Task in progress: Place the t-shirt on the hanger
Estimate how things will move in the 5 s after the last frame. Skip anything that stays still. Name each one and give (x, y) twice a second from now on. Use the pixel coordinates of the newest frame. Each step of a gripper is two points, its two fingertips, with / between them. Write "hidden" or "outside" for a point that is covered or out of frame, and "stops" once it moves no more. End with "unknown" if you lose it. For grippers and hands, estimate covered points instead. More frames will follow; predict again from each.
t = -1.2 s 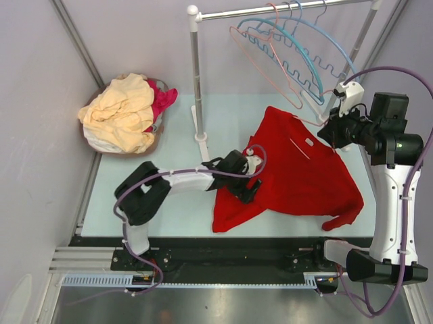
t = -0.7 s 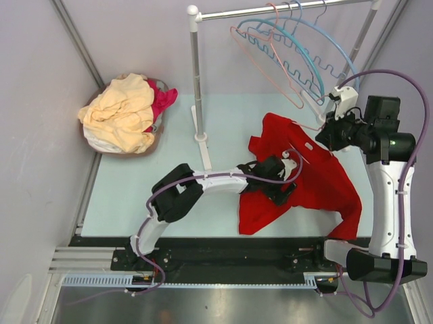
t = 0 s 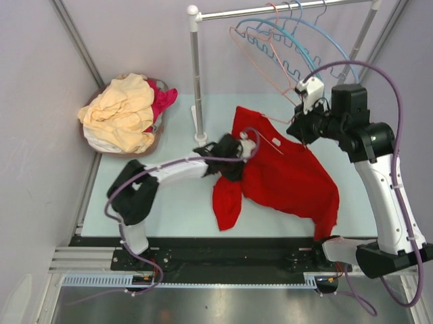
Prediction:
red t-shirt: (277, 171) (308, 175) (334, 159) (336, 121) (327, 100) (325, 91) (323, 87) (321, 94) (320, 104) (314, 104) (314, 101)
pink wire shirt hanger: (282, 135) (327, 138) (358, 123) (352, 85) (339, 59) (338, 49) (335, 44) (335, 47) (338, 52) (335, 50) (335, 49)
light blue plastic hanger: (314, 47) (314, 47) (314, 47) (313, 48) (311, 46) (312, 47) (310, 49) (304, 48) (307, 47) (307, 49) (303, 52)
robot's left gripper: (241, 179)/(241, 179) (255, 168)/(255, 168) (299, 171)/(299, 171) (311, 155)/(311, 155) (313, 141)/(313, 141) (306, 138)/(306, 138) (307, 136)/(307, 136) (301, 137)/(301, 137) (285, 150)/(292, 156) (260, 159)/(274, 172) (212, 144)/(226, 159)
robot's right gripper: (289, 130)/(289, 130) (317, 132)/(317, 132) (373, 129)/(373, 129) (366, 73)/(366, 73) (354, 48)/(354, 48) (358, 35)/(358, 35) (356, 24)/(356, 24) (348, 27)/(348, 27) (346, 36)/(378, 26) (393, 45)/outside (380, 119)/(413, 117)

